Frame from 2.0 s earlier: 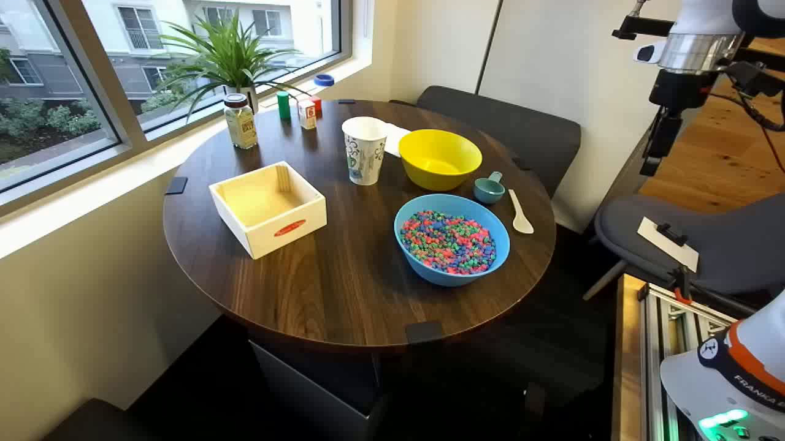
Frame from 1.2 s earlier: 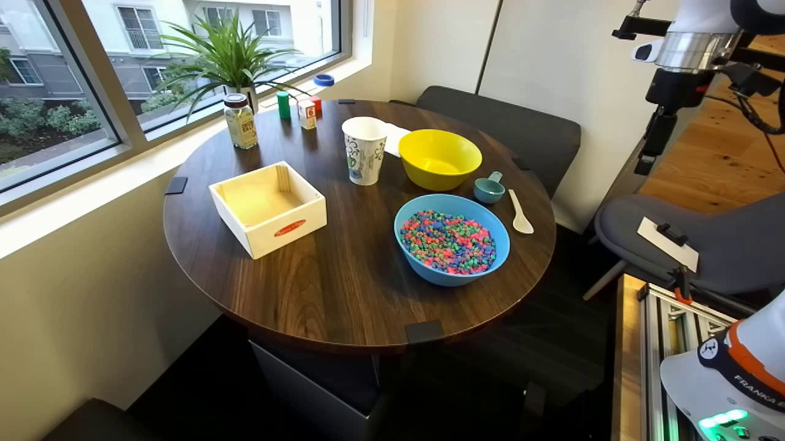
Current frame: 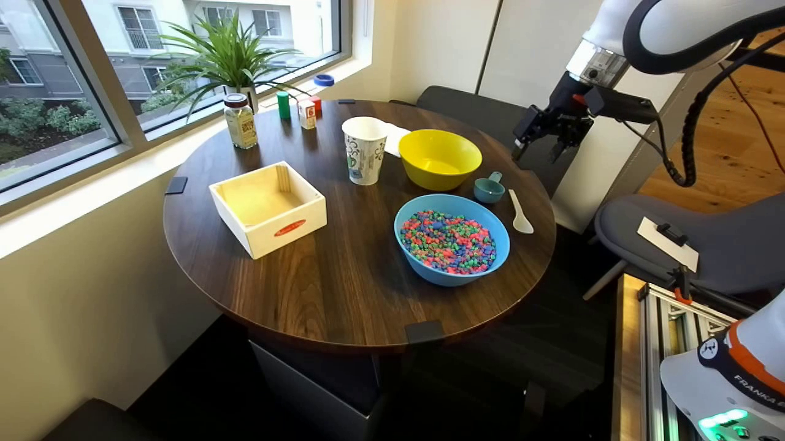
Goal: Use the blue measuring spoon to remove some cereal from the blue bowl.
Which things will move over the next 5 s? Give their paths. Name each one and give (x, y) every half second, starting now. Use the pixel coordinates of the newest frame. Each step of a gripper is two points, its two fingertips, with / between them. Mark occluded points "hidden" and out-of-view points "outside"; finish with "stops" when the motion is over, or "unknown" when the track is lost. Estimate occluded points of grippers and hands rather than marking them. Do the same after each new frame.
blue measuring spoon: (489, 189) (489, 189) (489, 189) (489, 189) (489, 189) (489, 189) (490, 189) (491, 189) (487, 185) (480, 174) (473, 162)
yellow bowl: (439, 159) (439, 159) (439, 159) (439, 159) (439, 159) (437, 159) (436, 155) (436, 153) (433, 151) (430, 150) (427, 149)
gripper: (549, 161)/(517, 159) (544, 162)/(512, 159) (537, 169)/(502, 160) (530, 175)/(494, 165) (518, 177)/(485, 168) (503, 179)/(479, 173) (495, 179)/(478, 174) (490, 179)/(480, 177) (485, 181)/(475, 179) (480, 172)/(470, 170) (477, 143)/(466, 142)

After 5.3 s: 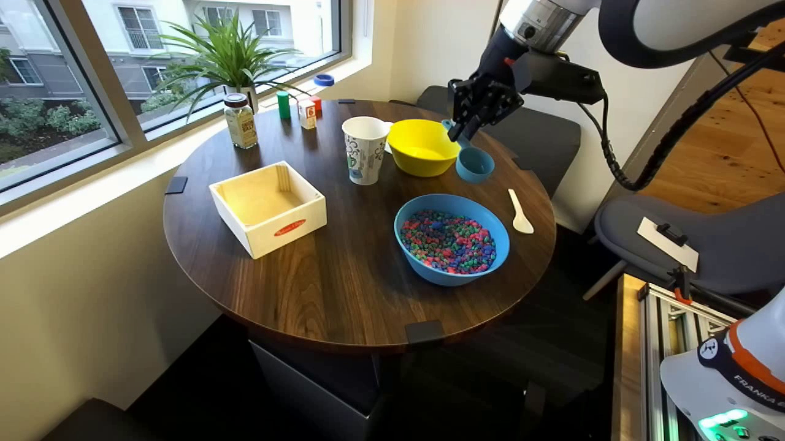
blue measuring spoon: (470, 156) (452, 163) (434, 170) (429, 179) (432, 190) (435, 201) (430, 204) (425, 207) (424, 211) stops
gripper: (463, 139)/(452, 138) (423, 144)/(412, 146) (419, 151)/(408, 152) (417, 158)/(406, 162) (424, 179)/(414, 186) (423, 180)/(413, 189) (415, 180)/(405, 190) (408, 187)/(399, 198) (407, 191)/(398, 202) (407, 192)/(398, 203) (409, 197)/(399, 207)

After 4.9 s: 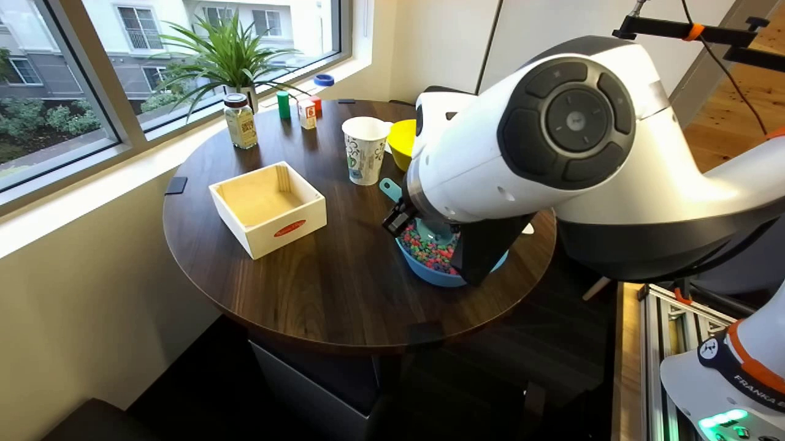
blue measuring spoon: (423, 216) (422, 219) (421, 222) (420, 223) (419, 226) (418, 230) (420, 228) (432, 209) (456, 186) (479, 181) (495, 182)
blue bowl of cereal: (451, 240) (447, 244) (444, 246) (443, 246) (440, 247) stops
gripper: (409, 196)/(399, 207) (407, 199)/(397, 208) (407, 200)/(396, 209) (406, 201)/(396, 209) (399, 204)/(389, 212) (398, 211)/(388, 218) (404, 209)/(394, 216) (415, 185)/(405, 190) (445, 161)/(435, 163) (481, 156)/(471, 156) (491, 165)/(481, 164)

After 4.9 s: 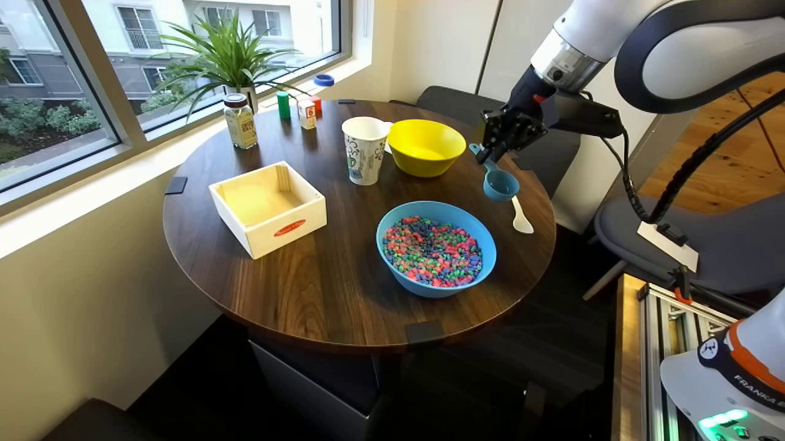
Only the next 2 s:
blue measuring spoon: (495, 178) (495, 193) (493, 204) stops
gripper: (489, 162)/(480, 161) (490, 179)/(480, 178) (489, 188)/(476, 187) (499, 182)/(465, 179) (511, 166)/(471, 164)

